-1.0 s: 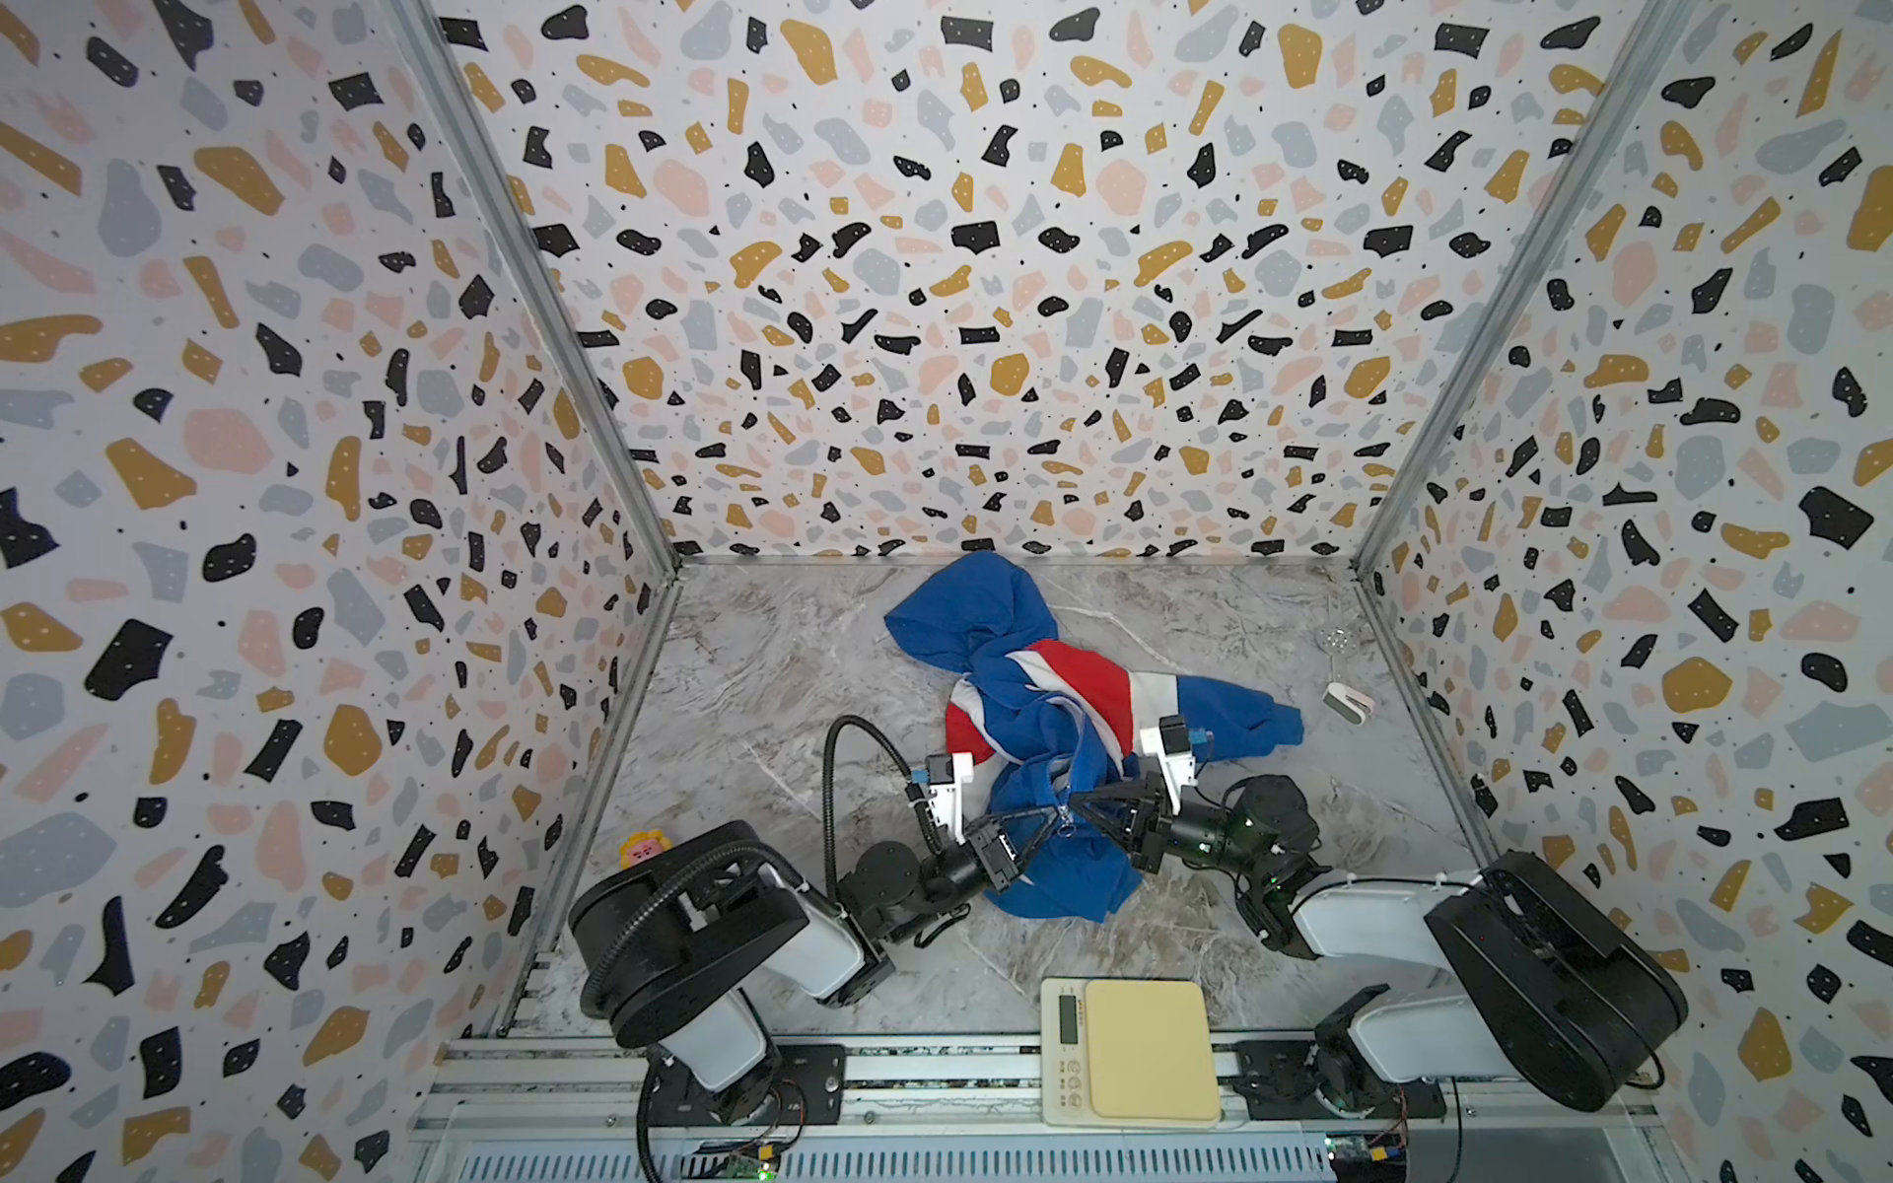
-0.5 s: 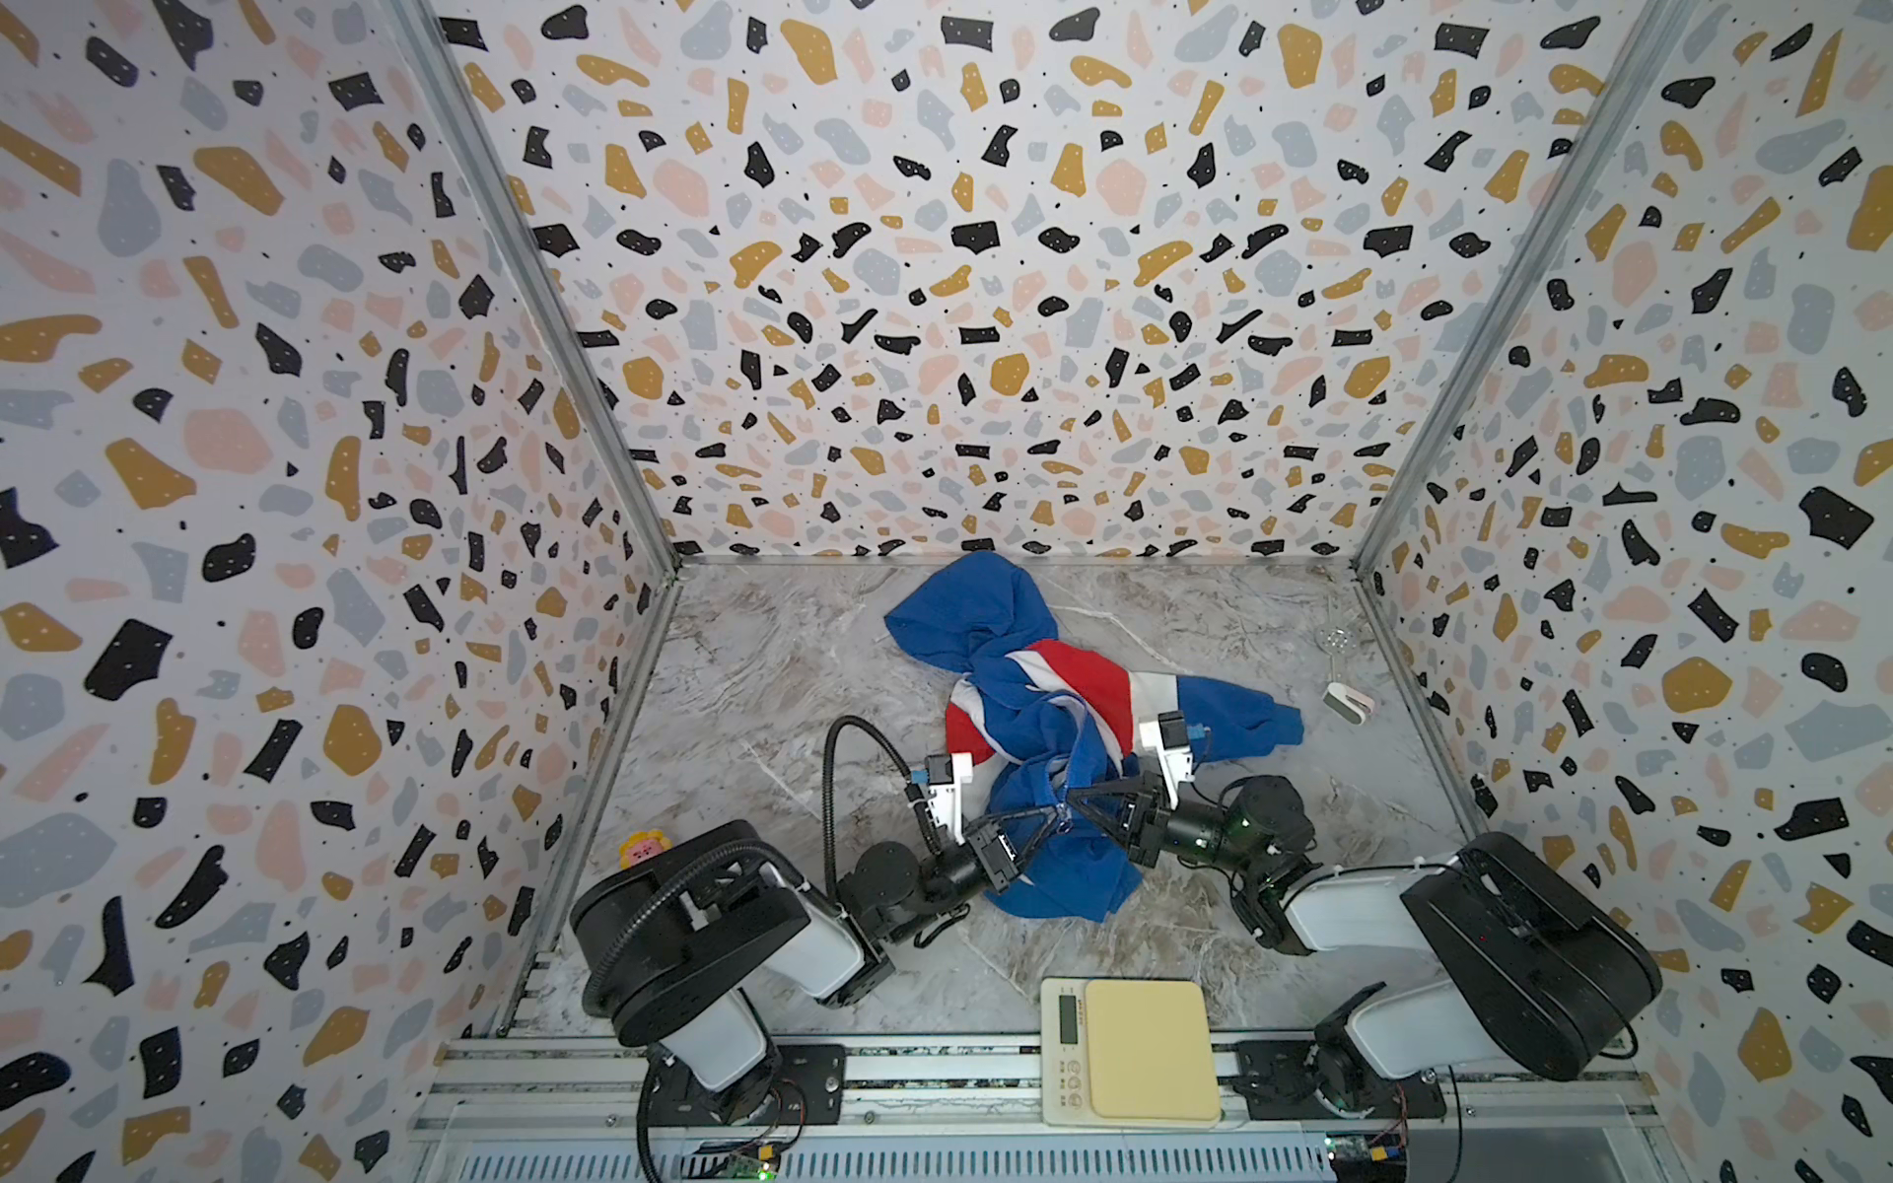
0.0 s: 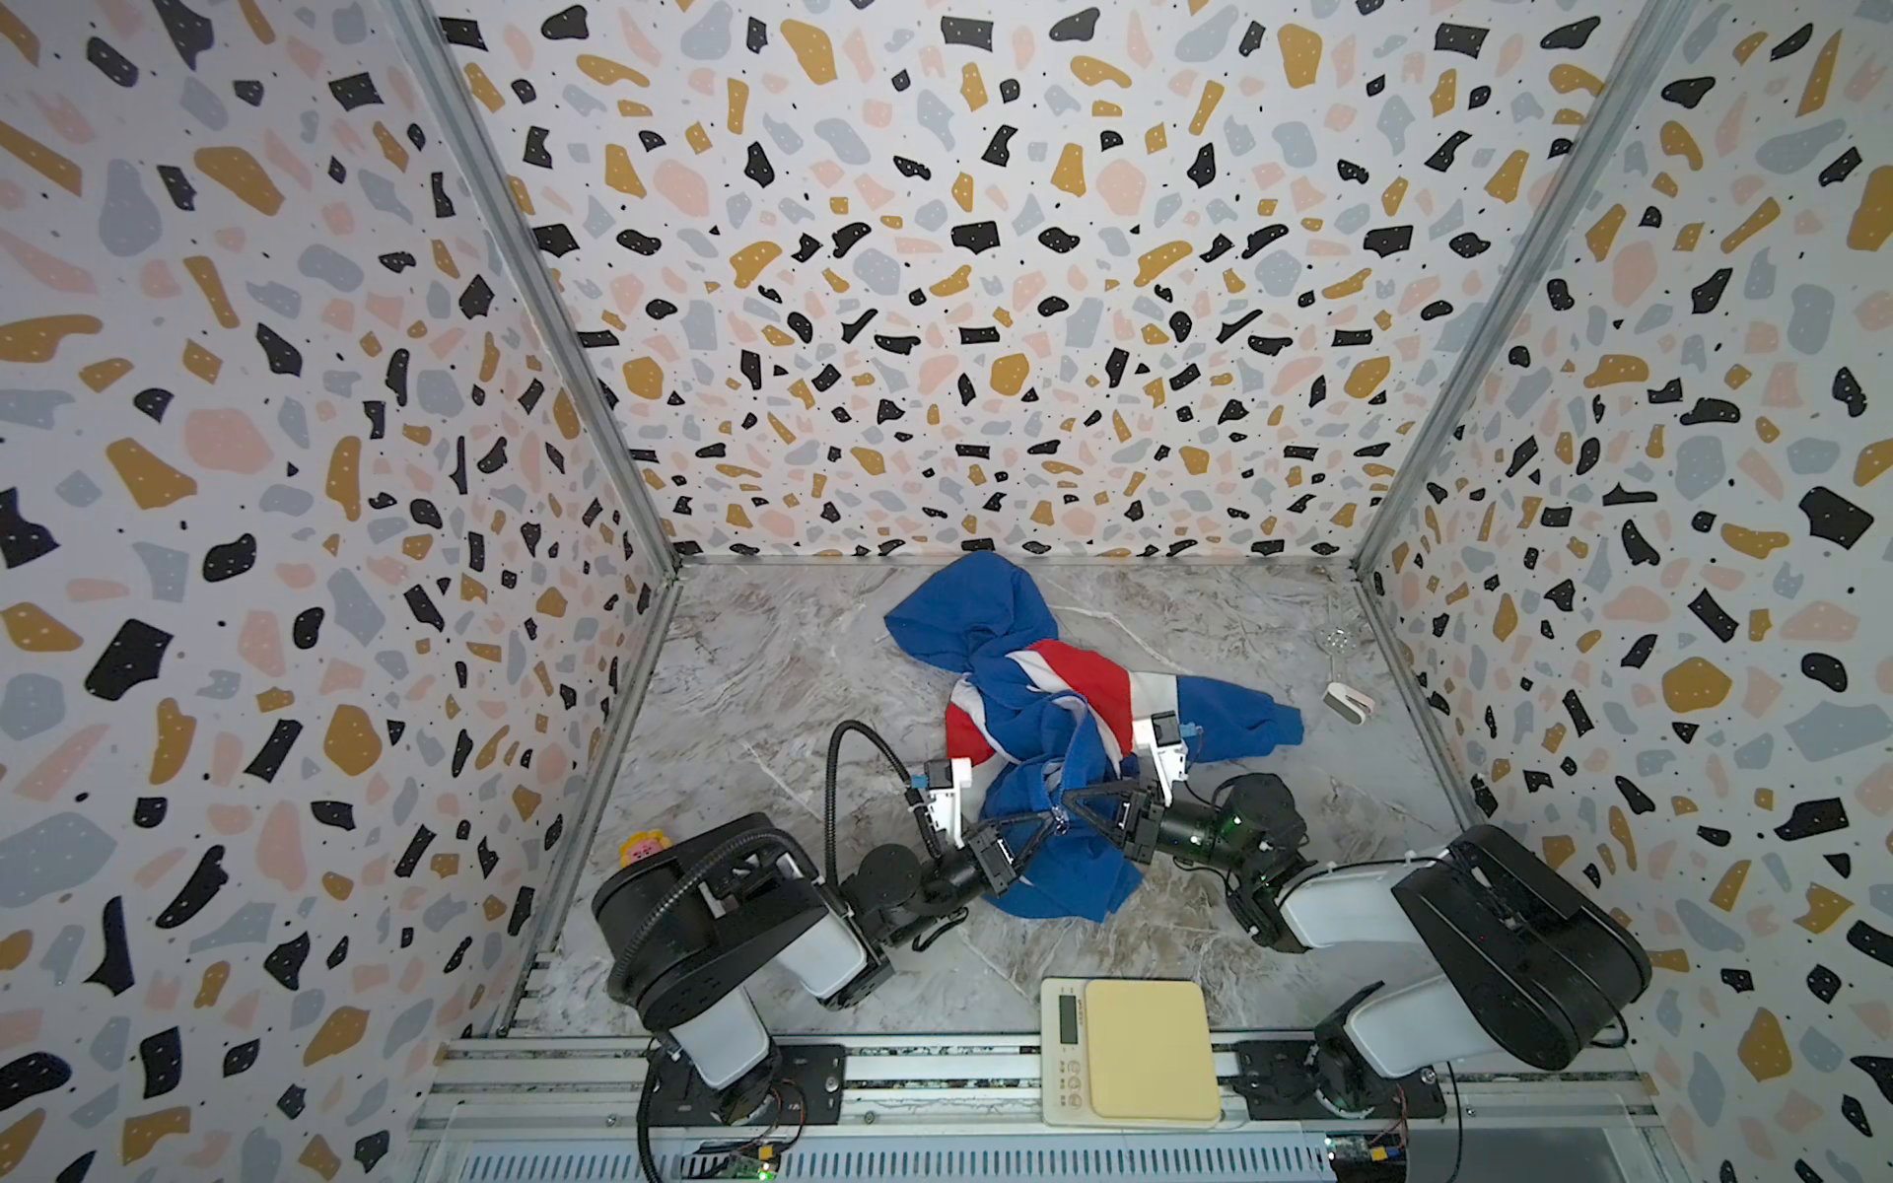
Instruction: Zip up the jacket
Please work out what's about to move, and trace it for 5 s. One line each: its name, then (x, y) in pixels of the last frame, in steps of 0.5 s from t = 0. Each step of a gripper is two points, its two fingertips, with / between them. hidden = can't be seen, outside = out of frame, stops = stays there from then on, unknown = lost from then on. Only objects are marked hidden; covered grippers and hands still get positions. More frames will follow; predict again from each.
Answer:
robot's left gripper: (1053, 819)/(1053, 819) (1050, 837)/(1050, 837) (1048, 852)/(1048, 852) (1049, 857)/(1049, 857) (1046, 862)/(1046, 862) (1046, 862)/(1046, 862) (1046, 863)/(1046, 863) (1044, 862)/(1044, 862) (1042, 861)/(1042, 861) (1046, 870)/(1046, 870) (1029, 894)/(1029, 894)
robot's right gripper: (1067, 795)/(1067, 795) (1066, 787)/(1076, 777) (1092, 828)/(1112, 805) (1066, 900)/(1077, 875) (1043, 894)/(1053, 868) (1044, 893)/(1050, 877) (1040, 902)/(1043, 892) (1045, 886)/(1045, 886) (1049, 870)/(1049, 870) (1056, 850)/(1056, 850) (1055, 811)/(1055, 811)

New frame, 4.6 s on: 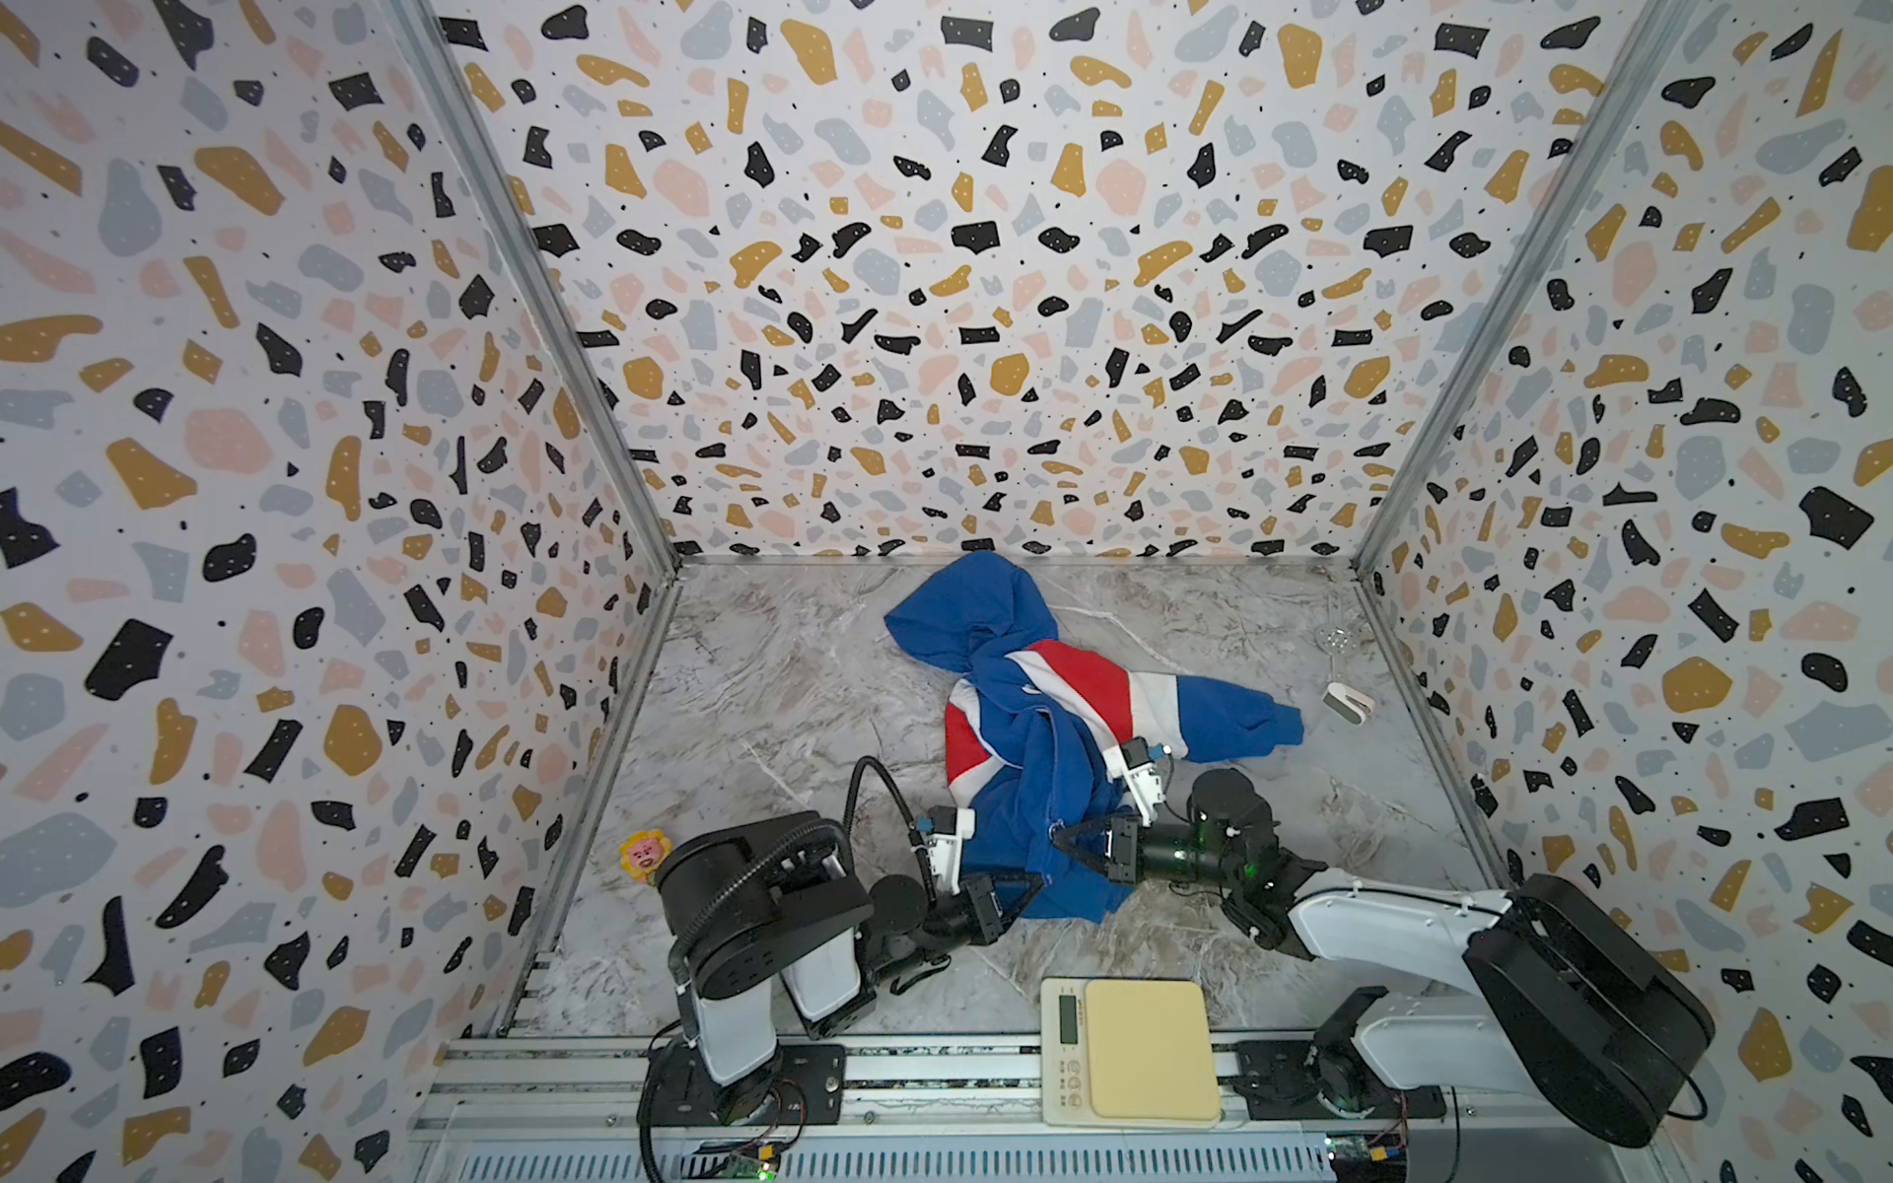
blue, red and white hooded jacket: (1059, 722) (1059, 722) (1062, 722) (1100, 717) (1149, 723) (1169, 751) stops
robot's left gripper: (1040, 881)/(1040, 881) (1028, 895)/(1028, 895) (1034, 854)/(1034, 854) (1009, 749)/(1009, 749) (999, 788)/(999, 788) (963, 831)/(963, 831) (948, 836)/(958, 835) (847, 824)/(915, 809) (695, 816)/(775, 776) (638, 804)/(718, 751) (687, 770)/(766, 741)
robot's right gripper: (1057, 834)/(1057, 834) (1055, 800)/(1055, 800) (1062, 687)/(1062, 687) (1130, 593)/(1130, 593) (1203, 636)/(1203, 636) (1223, 637)/(1223, 637) (1246, 615)/(1252, 623) (1283, 622)/(1326, 634) (1255, 738)/(1325, 735) (1225, 745)/(1296, 731) (1226, 729)/(1296, 717)

